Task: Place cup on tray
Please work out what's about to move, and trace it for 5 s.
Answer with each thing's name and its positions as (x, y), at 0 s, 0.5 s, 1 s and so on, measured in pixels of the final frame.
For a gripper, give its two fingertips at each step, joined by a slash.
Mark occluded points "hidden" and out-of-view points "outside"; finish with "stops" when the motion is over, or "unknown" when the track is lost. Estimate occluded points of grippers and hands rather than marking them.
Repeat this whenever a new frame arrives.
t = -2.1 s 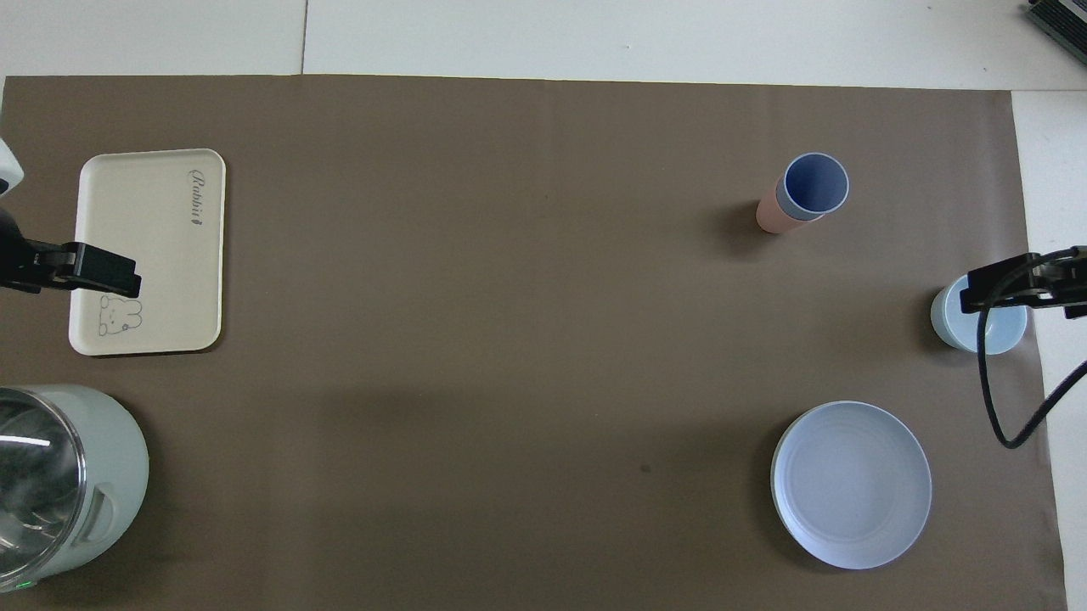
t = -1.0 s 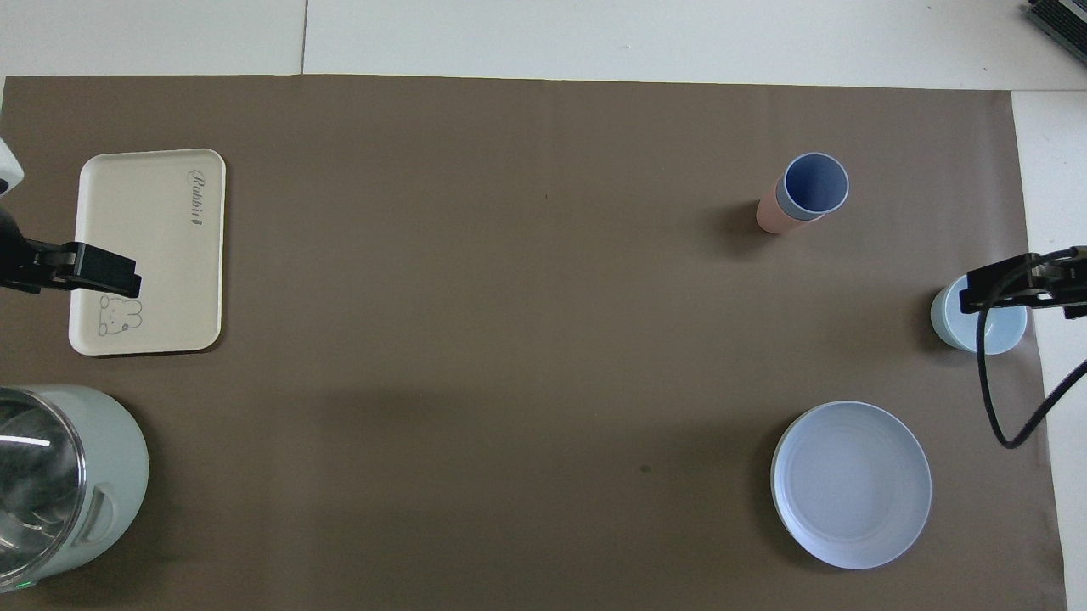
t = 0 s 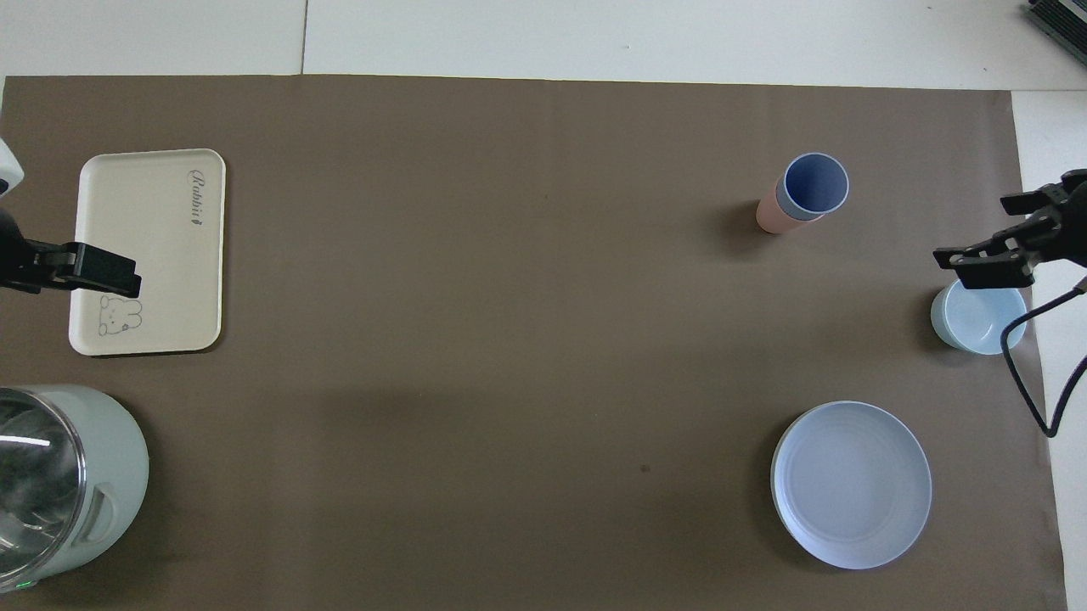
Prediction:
blue cup: (807, 190) (807, 190) (807, 190) (807, 190) (806, 189) (803, 183) (803, 184) (798, 188) (796, 188) (793, 182) (791, 170)
robot's left gripper: (132, 286)/(39, 283) (132, 286)/(39, 283) (132, 286)/(39, 283) (131, 286)/(39, 283) (132, 287)/(39, 284) (132, 288)/(39, 285) (132, 288)/(39, 285) (132, 288)/(39, 285) (132, 288)/(39, 285) (132, 288)/(39, 285) (174, 277)/(89, 283)
robot's right gripper: (1006, 205)/(942, 255) (945, 204)/(909, 259) (895, 208)/(867, 257) (856, 201)/(829, 244) (840, 188)/(810, 228) (826, 181)/(794, 220) (818, 182)/(786, 222) (804, 182)/(773, 224) (792, 178)/(759, 218) (787, 174)/(757, 209) (799, 158)/(768, 203)

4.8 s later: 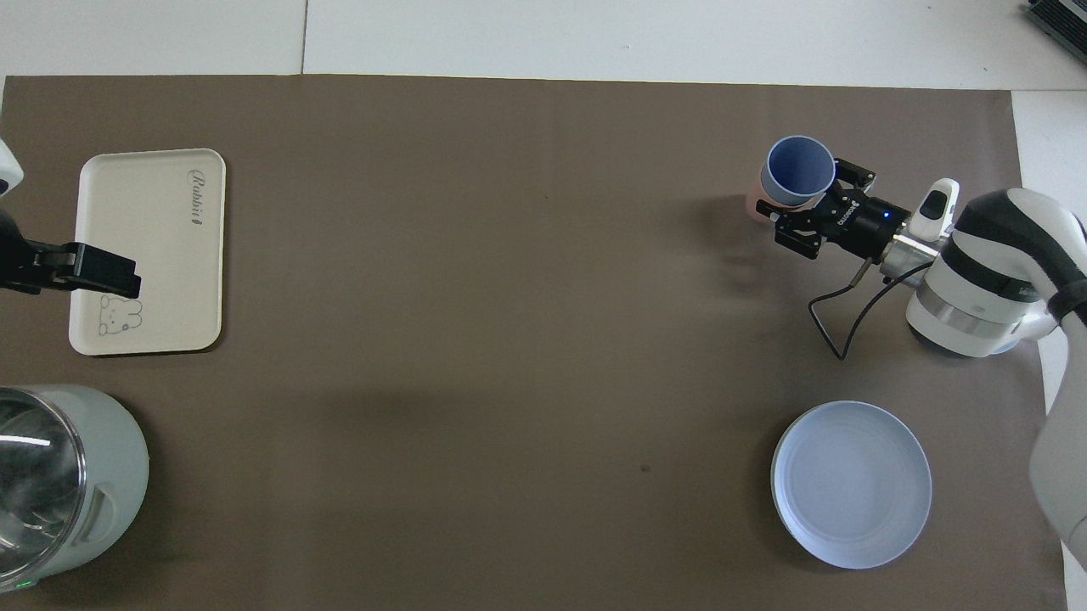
blue cup: (793, 173) (786, 166) (700, 207) (665, 230) (664, 236) (667, 238) (642, 221) (428, 136) (216, 164) (93, 201) (106, 223)
pink cup: (783, 188) (791, 179) (717, 221) (687, 241) (686, 244) (689, 246) (688, 243) (686, 242) (742, 200) (792, 172) (810, 172)
robot's left gripper: (134, 280)/(41, 280) (288, 229)/(226, 265) (523, 164)/(482, 221) (628, 225)/(590, 266) (651, 252)/(624, 278) (641, 257)/(634, 264) (604, 233)/(601, 237) (398, 150)/(395, 154) (145, 151)/(142, 153) (43, 211)/(39, 213) (74, 237)/(71, 238)
robot's right gripper: (792, 161)/(761, 201) (802, 160)/(770, 212) (740, 195)/(709, 252) (691, 219)/(662, 278) (693, 220)/(665, 280) (696, 222)/(668, 282) (696, 218)/(668, 278) (699, 216)/(670, 276) (749, 173)/(716, 230) (800, 147)/(767, 194) (821, 152)/(788, 191)

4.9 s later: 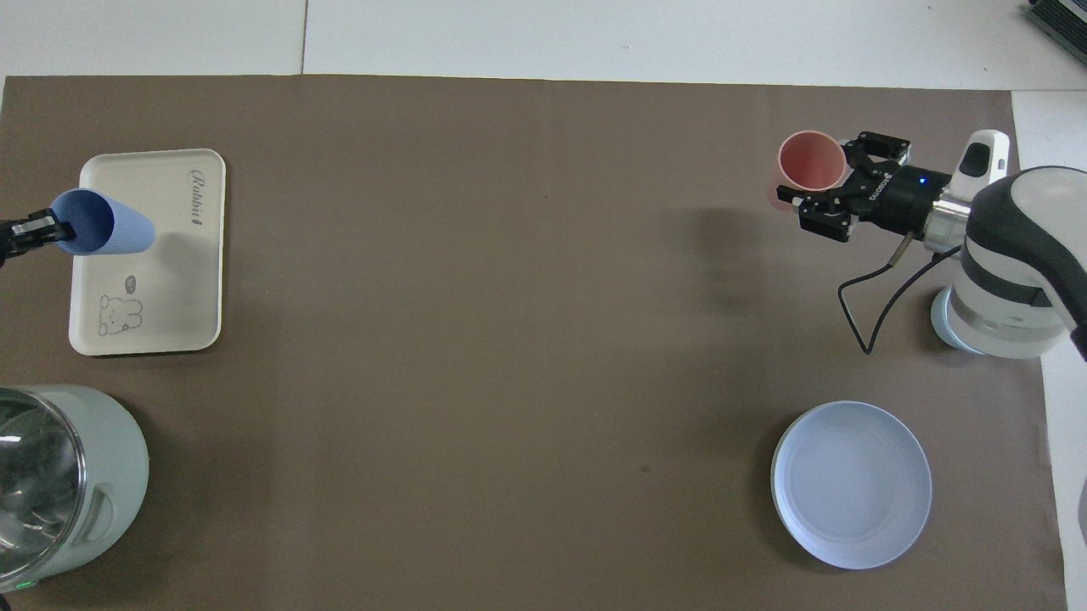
pink cup: (809, 168) (814, 185) (818, 200) stops
robot's left gripper: (69, 232)/(65, 234) (82, 240)/(78, 243) (89, 216)/(57, 237) (83, 199)/(17, 220) (132, 221)/(41, 224) (111, 273)/(12, 276) (126, 274)/(30, 277) (131, 272)/(36, 274) stops
robot's right gripper: (818, 148)/(785, 188) (826, 169)/(797, 208) (826, 176)/(797, 215) (823, 181)/(794, 223) (829, 178)/(796, 224) (843, 166)/(808, 214) (862, 152)/(825, 202) (903, 162)/(864, 213) (921, 198)/(862, 239) (893, 251)/(817, 274) (1009, 300)/(919, 309)

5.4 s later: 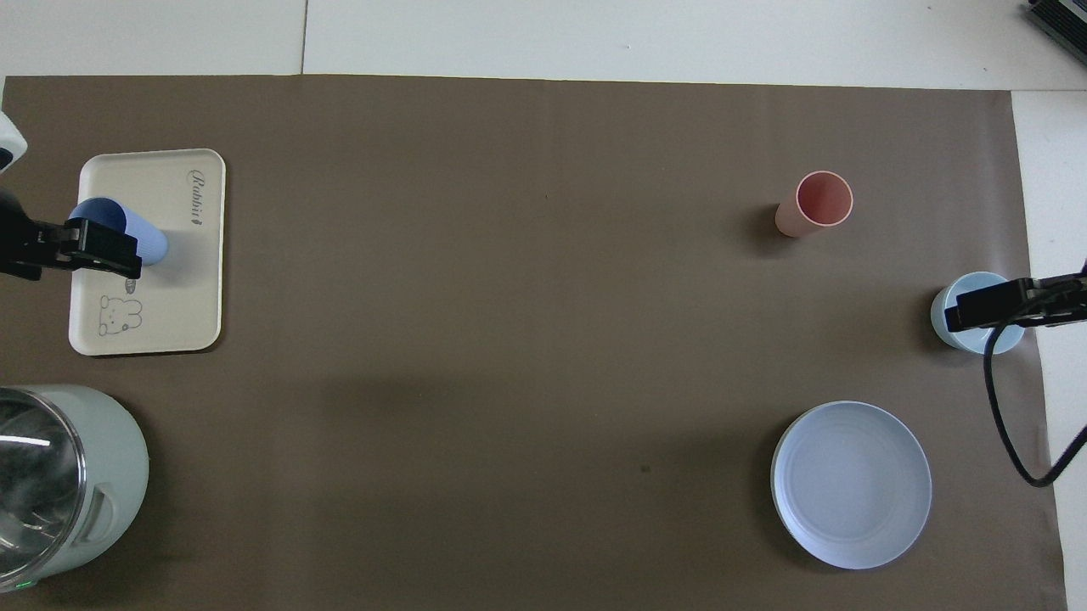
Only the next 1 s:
robot's right gripper: (1044, 314)/(953, 319) (1072, 303)/(975, 309) (1071, 308)/(974, 311)

